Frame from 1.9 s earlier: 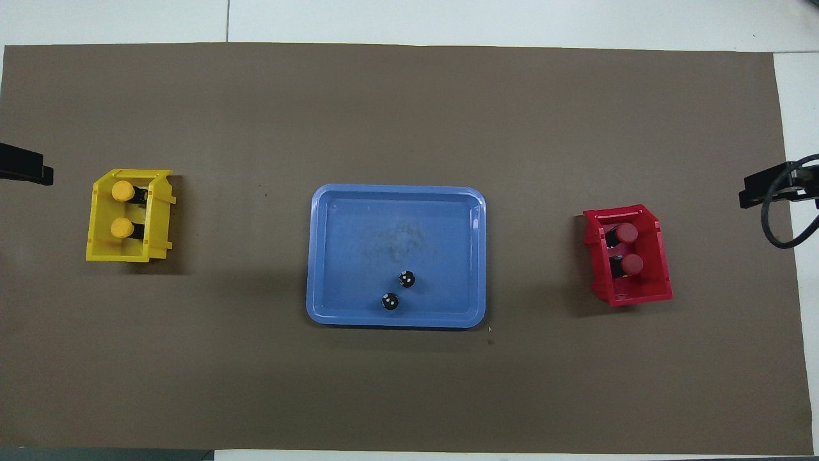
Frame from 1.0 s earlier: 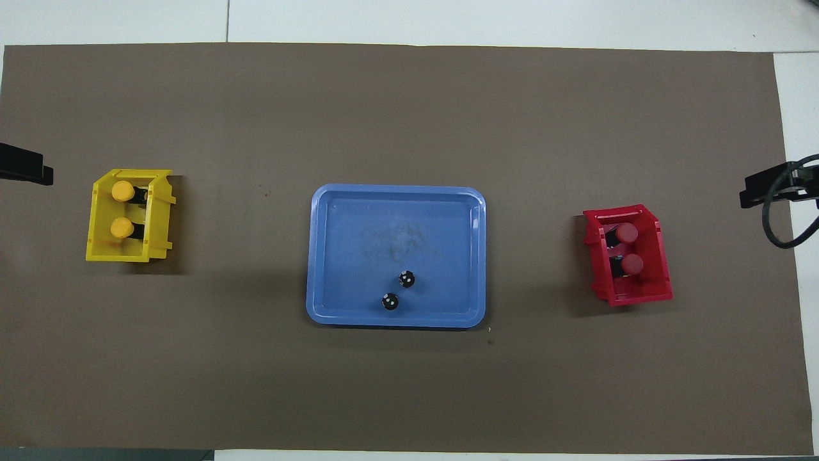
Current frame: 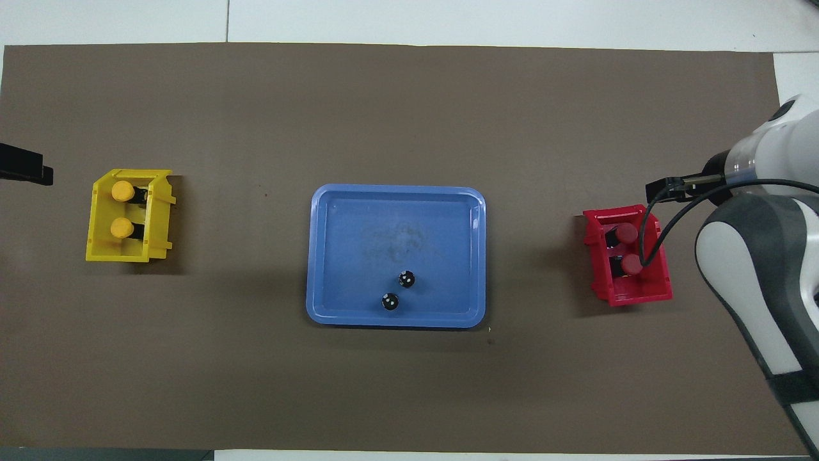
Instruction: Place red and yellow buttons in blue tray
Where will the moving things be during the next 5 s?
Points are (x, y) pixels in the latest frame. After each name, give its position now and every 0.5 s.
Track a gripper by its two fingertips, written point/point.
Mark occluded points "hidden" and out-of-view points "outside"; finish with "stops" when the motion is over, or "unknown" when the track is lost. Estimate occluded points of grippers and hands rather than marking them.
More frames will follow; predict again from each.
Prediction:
red button: (623, 234) (623, 234) (623, 234) (623, 234) (623, 234) (650, 207) (518, 196) hidden hidden (404, 228) (404, 228)
robot's left gripper: (42, 175)/outside (42, 175)/outside (42, 175)/outside (42, 175)/outside (42, 175)/outside (44, 176)/outside (85, 185)/(22, 187) (121, 183)/(78, 185) (130, 187)/(92, 189) (137, 186)/(102, 187) (128, 179)/(107, 180)
robot's right gripper: (700, 192)/(651, 197) (657, 206)/(619, 208) (650, 221)/(613, 223) (644, 229)/(611, 230) (637, 230)/(617, 231) (680, 198)/(656, 200) (523, 177)/(497, 176) (427, 210)/(405, 208) (420, 225)/(399, 223) (426, 219)/(390, 215) (607, 178)/(548, 177)

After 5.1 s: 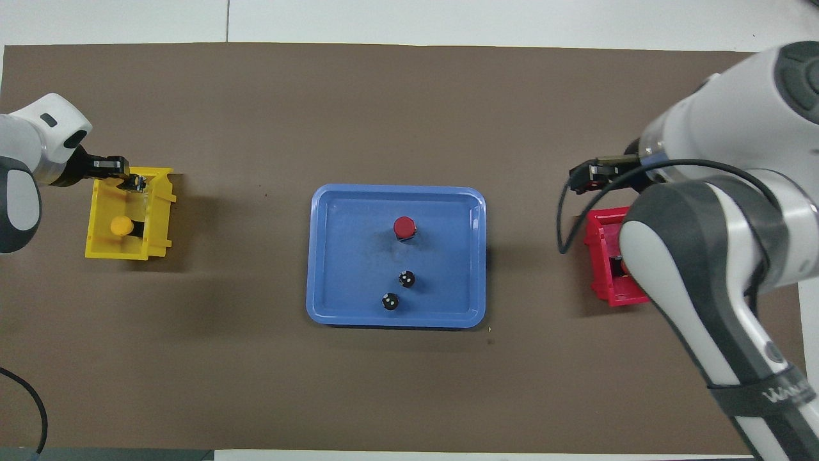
red button: (628, 265) (628, 265) (628, 265) (628, 265) (628, 265) (634, 261) (605, 225) (528, 205) (450, 224) stops
yellow button: (125, 182) (133, 149) (320, 199) hidden (369, 230) stops
robot's left gripper: (120, 171)/(97, 171) (152, 138)/(125, 138) (330, 187)/(307, 189) (364, 219)/(343, 221) (376, 224)/(354, 226) (357, 194)/(304, 205) (164, 184)/(98, 197) (82, 212)/(21, 213) (119, 228)/(83, 229) (124, 220)/(91, 222) (129, 218)/(105, 219)
robot's right gripper: (641, 189)/(584, 190) (678, 224)/(633, 228) (659, 251)/(620, 254) (651, 256)/(618, 259) (645, 262)/(614, 264) (640, 265)/(619, 266) (662, 224)/(638, 227) (488, 196)/(464, 194) (464, 221)/(443, 220) (486, 220)/(441, 218) (670, 168)/(605, 160)

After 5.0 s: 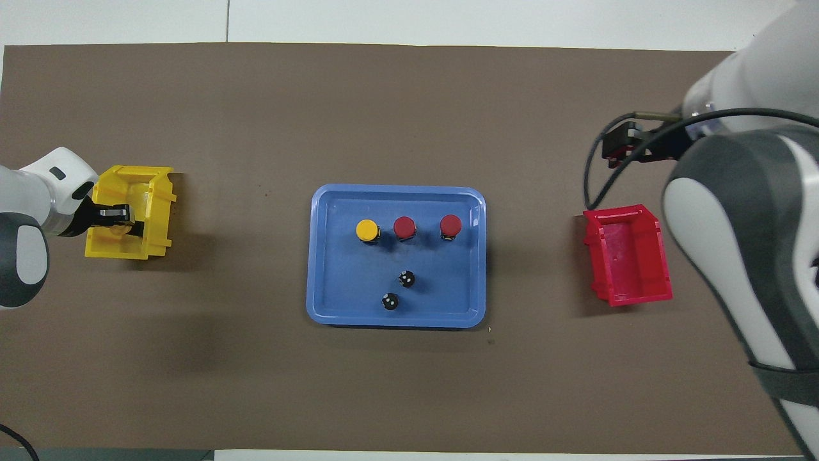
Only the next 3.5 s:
yellow button: (125, 225) (147, 201) (229, 186) (316, 217) (326, 225) stops
robot's left gripper: (128, 218)/(106, 220) (91, 192)/(67, 194) (262, 179)/(238, 184) (325, 206)/(303, 211) (328, 214)/(308, 219) (332, 217)/(308, 224) (300, 199)/(247, 211) (194, 193)/(128, 197)
robot's right gripper: (680, 169)/(614, 162) outside/(744, 193) outside/(757, 200) outside/(751, 200) stops

